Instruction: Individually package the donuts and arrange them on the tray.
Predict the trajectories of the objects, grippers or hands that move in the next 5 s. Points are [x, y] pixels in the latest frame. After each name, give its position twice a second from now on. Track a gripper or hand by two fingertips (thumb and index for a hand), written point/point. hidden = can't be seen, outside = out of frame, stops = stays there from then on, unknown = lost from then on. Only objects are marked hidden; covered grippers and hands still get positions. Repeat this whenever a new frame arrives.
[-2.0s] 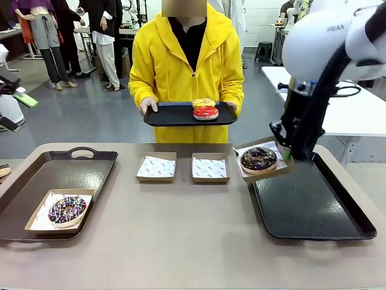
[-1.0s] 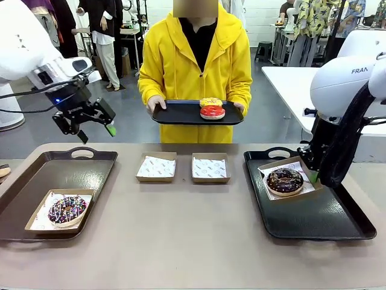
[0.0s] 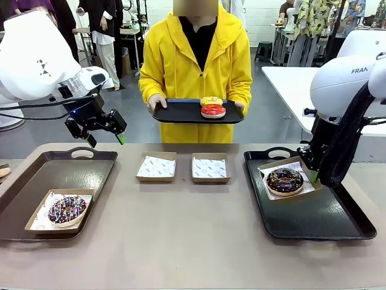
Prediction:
cardboard box with chocolate donut: [289, 179] [291, 184] [293, 194] [290, 198] [288, 202] [288, 204] [288, 204] [288, 206] [289, 208] stops
robot's left gripper: [123, 143]/[96, 146] [124, 143]/[97, 146] [133, 140]/[106, 141] [141, 140]/[115, 142] [145, 148]/[119, 149] [146, 156]/[120, 157] [149, 163]/[124, 165] [149, 164]/[124, 166] [146, 166]/[130, 167] [143, 167]/[134, 168] [140, 169]/[138, 169]
robot's right gripper: [315, 181]/[314, 181] [315, 181]/[314, 181] [318, 196]/[318, 196] [315, 199]/[315, 199] [312, 204]/[312, 204] [312, 206]/[311, 206] [312, 207]/[311, 207] [312, 207]/[311, 207] [325, 207]/[299, 204] [328, 206]/[296, 203] [329, 206]/[296, 203]

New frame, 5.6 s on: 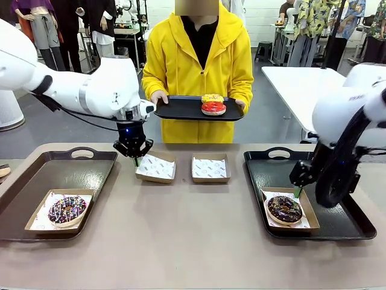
paper-lined cardboard box: [156, 167] [155, 150] [154, 133] [153, 117] [153, 117] [153, 117] [153, 117] [153, 120] [153, 120] [153, 120] [147, 119]
yellow frosted donut: [212, 100] [211, 101] [211, 101] [210, 102] [208, 101] [199, 89] [162, 109] [156, 123] [156, 123] [156, 123] [150, 122]
red glazed donut: [213, 109] [213, 110] [213, 112] [212, 113] [212, 115] [213, 117] [216, 117] [217, 118] [213, 120] [209, 121] [209, 121]
small black serving tray: [199, 108] [198, 110] [198, 111] [197, 112] [197, 114] [197, 116] [200, 117] [201, 118] [197, 120] [192, 121] [192, 121]
hand on the left: [167, 103]/[156, 111] [177, 98]/[168, 105] [186, 93]/[181, 100] [196, 88]/[193, 94] [200, 105]/[215, 101] [189, 93]/[208, 87] [150, 108]/[175, 103] [148, 105]/[174, 102] [152, 110]/[159, 112] [153, 114]/[145, 120] [153, 112]/[145, 120]
hand on the right: [236, 101]/[239, 110] [235, 102]/[238, 111] [234, 103]/[238, 112] [233, 103]/[237, 112] [234, 105]/[237, 114] [234, 105]/[237, 114] [236, 105]/[239, 114] [236, 105]/[239, 114] [233, 108]/[236, 117] [229, 110]/[232, 119] [229, 109]/[232, 118]
robot's left gripper: [138, 166]/[138, 166] [130, 133]/[130, 133] [132, 112]/[131, 112] stops
robot's right gripper: [330, 203]/[297, 198] [365, 192]/[337, 172] outside/[382, 166] outside outside stops

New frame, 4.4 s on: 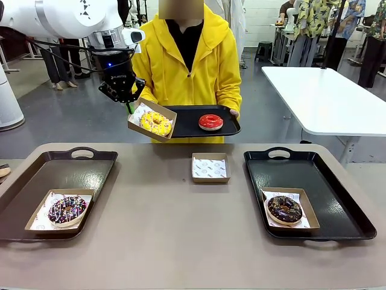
paper-lined cardboard box: [153, 120] [148, 119] [142, 118] [101, 118] [74, 132] [73, 135] [73, 135] [72, 136] [71, 141] [71, 153] [71, 156]
yellow frosted donut: [156, 123] [151, 123] [145, 122] [104, 122] [78, 135] [77, 138] [77, 139] [76, 139] [75, 145] [74, 157] [74, 160]
red glazed donut: [210, 122] [209, 121] [209, 120] [214, 117] [218, 116] [221, 114] [222, 111] [220, 110] [219, 110] stops
small black serving tray: [194, 122] [192, 121] [193, 120] [200, 118] [204, 116] [207, 113] [207, 111] [206, 110] stops
hand on the left: [154, 114]/[147, 120] [153, 112]/[145, 120] [153, 111]/[145, 119] [157, 114]/[153, 119] [162, 111]/[159, 117] [167, 108]/[163, 114] [167, 106]/[164, 112] [165, 106]/[162, 112] stops
hand on the right: [230, 111]/[233, 120] [229, 109]/[232, 118] [229, 108]/[232, 117] [234, 107]/[238, 116] [238, 107]/[242, 115] [242, 106]/[246, 114] [242, 103]/[246, 112] [241, 103]/[244, 111] stops
robot's left gripper: [132, 112]/[132, 112] [132, 112]/[132, 112] [125, 111]/[125, 111] [74, 107]/[74, 107] [52, 125]/[51, 126] [50, 130]/[50, 130] [50, 130]/[50, 130] [50, 130]/[50, 130] [49, 135]/[49, 135] [50, 147]/[50, 147] [50, 150]/[50, 150]
robot's right gripper: outside outside outside [350, 133]/[331, 108] [292, 137]/[269, 119] [282, 138]/[259, 121] [283, 138]/[260, 121] [282, 139]/[258, 125] [264, 127]/[236, 120] [241, 134]/[214, 132] [239, 142]/[213, 141]

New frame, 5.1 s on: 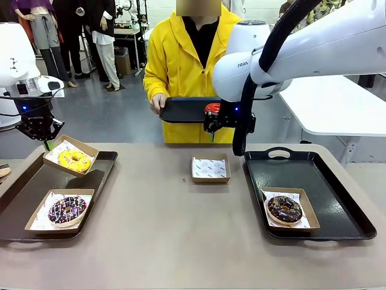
paper-lined cardboard box: [71, 156] [72, 157] [73, 164] [74, 164] [74, 164] [74, 164] [73, 167] stops
paper-lined cardboard box: [210, 168] [210, 168] [210, 168] [210, 168] [210, 168] [210, 168] [210, 168] [210, 168] [208, 168] [208, 157] [210, 147]
yellow frosted donut: [74, 160] [74, 162] [76, 168] stops
hand on the left: [162, 107]/[159, 113] [162, 107]/[158, 113] [162, 108]/[158, 114] [162, 108]/[158, 114] [161, 109]/[157, 114] [161, 109]/[157, 114] [161, 108]/[157, 114] [161, 108]/[157, 114] [162, 108]/[158, 114] [162, 108]/[158, 114] [173, 110]/[176, 113]
robot's left gripper: [50, 150]/[50, 150] [50, 150]/[50, 150] [53, 158]/[52, 158] [53, 159]/[53, 159] [53, 161]/[53, 161] [54, 161]/[53, 161] [62, 159]/[44, 160] [65, 158]/[40, 158] [66, 157]/[39, 158] [67, 152]/[41, 157] [17, 131]/[1, 152]
robot's right gripper: [239, 142]/[212, 141] [238, 144]/[212, 142] [240, 155]/[215, 153] [238, 163]/[214, 161] [239, 164]/[215, 162] [238, 167]/[214, 165] [233, 169]/[219, 167] [230, 170]/[220, 168] [225, 169]/[225, 169] [225, 158]/[225, 158] [235, 132]/[234, 132]

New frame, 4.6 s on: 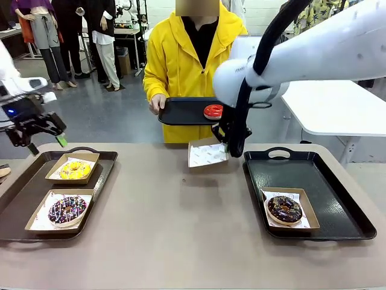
paper-lined cardboard box: [208, 155] [211, 145] [213, 136] [216, 126] [216, 127] [216, 127] [216, 128] [220, 126] [229, 119] [265, 120] [285, 133]
red glazed donut: [215, 112] [215, 112] [214, 112] [213, 112] [210, 113] [211, 120] [213, 127] [217, 124] [226, 118] [260, 119] [278, 132]
small black serving tray: [202, 111] [201, 111] [200, 112] [200, 112] [201, 111] [202, 111] [198, 112] [190, 114] [183, 117] [180, 115] [193, 111]
hand on the left: [162, 108]/[158, 114] [176, 110]/[180, 113] [190, 113]/[202, 112] [204, 115]/[224, 111] [200, 115]/[222, 111] [200, 116]/[220, 112] [183, 113]/[191, 116] [152, 110]/[144, 120] [143, 115]/[137, 120] [140, 114]/[135, 117] [152, 110]/[148, 114]
hand on the right: [238, 104]/[241, 112] [238, 104]/[240, 113] [237, 104]/[240, 113] [236, 104]/[239, 113] [237, 103]/[240, 113] [238, 103]/[241, 112] [234, 104]/[237, 113] [226, 105]/[230, 114] [219, 107]/[223, 116] [217, 106]/[222, 116] [227, 103]/[232, 112]
robot's left gripper: [64, 148]/[39, 156] outside outside outside stops
robot's right gripper: [227, 153]/[226, 153] [235, 128]/[235, 128] [236, 120]/[236, 120] [237, 122]/[236, 122] [236, 122]/[236, 122] [236, 122]/[236, 122] [237, 122]/[236, 122] [237, 122]/[236, 122] [239, 120]/[239, 120] [288, 107]/[288, 107] [309, 131]/[308, 131]

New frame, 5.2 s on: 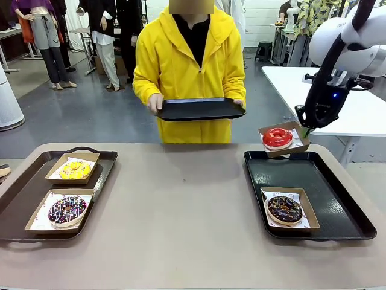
paper-lined cardboard box: [284, 140] [283, 140] [281, 142] [277, 153] [276, 164] [277, 167] [279, 168] stops
red glazed donut: [277, 138] [276, 139] [275, 142] [271, 153] [270, 164] [272, 168] [273, 169] stops
small black serving tray: [200, 109] [233, 102] [258, 94] [273, 93] [285, 94] [301, 99] [313, 105] [323, 108] [326, 109] stops
hand on the left: [160, 109]/[156, 114] [200, 104]/[198, 110] [239, 102]/[235, 107] [274, 105]/[268, 109] [291, 105]/[286, 111] [305, 107]/[305, 112] [319, 114]/[323, 119] [332, 120]/[340, 125] [336, 120]/[345, 126] stops
hand on the right: [233, 101]/[239, 109] [259, 92]/[260, 99] [268, 83]/[271, 87] [265, 80]/[272, 83] [264, 80]/[273, 83] [280, 83]/[290, 85] [287, 87]/[298, 89] [299, 92]/[309, 91] [307, 96]/[314, 92] stops
robot's right gripper: [304, 137]/[304, 137] [301, 138]/[301, 138] [301, 139]/[301, 139] [295, 150]/[295, 150] [295, 161]/[295, 161] [296, 166]/[296, 166] [304, 167]/[290, 165] [309, 164]/[286, 160] [311, 163]/[286, 159] [317, 155]/[295, 146] [369, 145]/[366, 122]

